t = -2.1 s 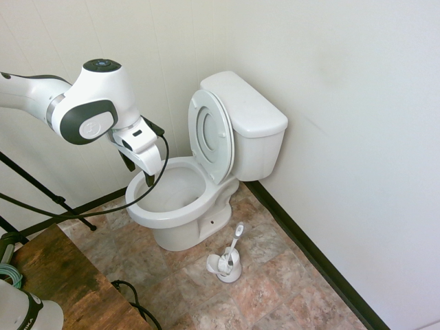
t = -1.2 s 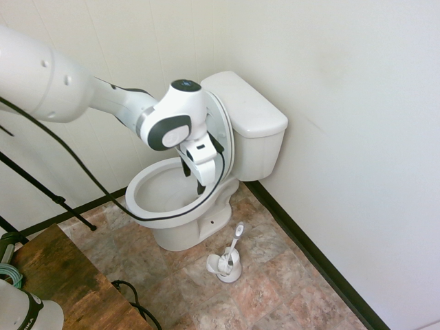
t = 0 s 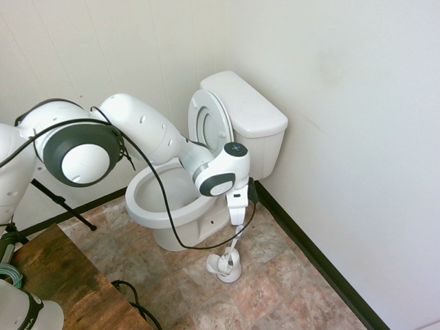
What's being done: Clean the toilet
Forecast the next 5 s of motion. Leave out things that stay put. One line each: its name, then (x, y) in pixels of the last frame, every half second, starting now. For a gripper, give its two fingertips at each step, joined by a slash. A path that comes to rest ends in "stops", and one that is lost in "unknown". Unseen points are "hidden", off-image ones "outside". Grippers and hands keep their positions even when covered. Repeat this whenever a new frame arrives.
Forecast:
white toilet brush: (230, 250) (230, 250) (230, 250) (230, 250) (230, 250) (230, 250) (230, 250) (230, 252) (229, 254) (228, 254) (224, 235)
robot gripper: (230, 209)/(234, 228) (234, 215)/(238, 233) (239, 221)/(242, 239) (238, 222)/(240, 241) (238, 223)/(240, 240) (238, 227)/(240, 239) (238, 231)/(239, 236) (236, 235)/(237, 240) (233, 240)/(233, 245) (228, 242)/(229, 247) (223, 220)/(224, 226)

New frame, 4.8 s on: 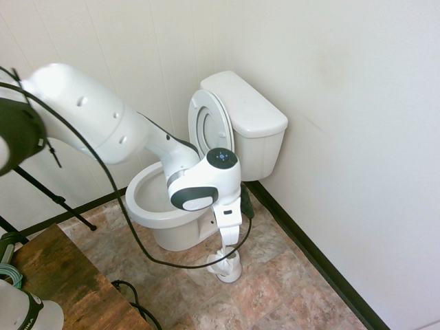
white toilet brush: (225, 247) (220, 216) (191, 182) (173, 171) (181, 177) (178, 171) (175, 172) (168, 182) (165, 189) (175, 186) (184, 183)
robot gripper: (225, 234)/(226, 239) (217, 201)/(219, 206) (186, 166)/(189, 171) (168, 155)/(170, 159) (176, 163)/(178, 167) (173, 158)/(176, 162) (168, 158)/(171, 162) (156, 169)/(159, 173) (151, 176)/(153, 180) (164, 173)/(166, 176) (177, 169)/(180, 173)

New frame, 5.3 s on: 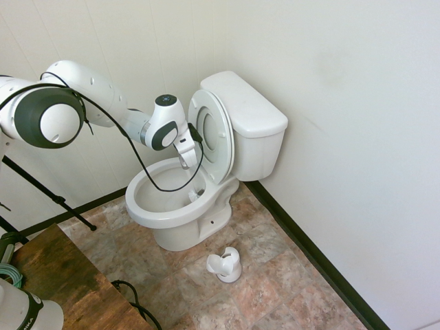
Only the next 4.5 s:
white toilet brush: (190, 181) (186, 177) (181, 173) (183, 173) (200, 190) (219, 214) (225, 226) (226, 233) (226, 240) (229, 244)
robot gripper: (186, 166)/(188, 171) (180, 162)/(183, 166) (174, 158)/(177, 162) (174, 158)/(176, 162) (190, 177)/(193, 182) (213, 200)/(214, 205) (221, 211)/(222, 217) (222, 217)/(223, 223) (224, 224)/(224, 229) (229, 227)/(230, 232)

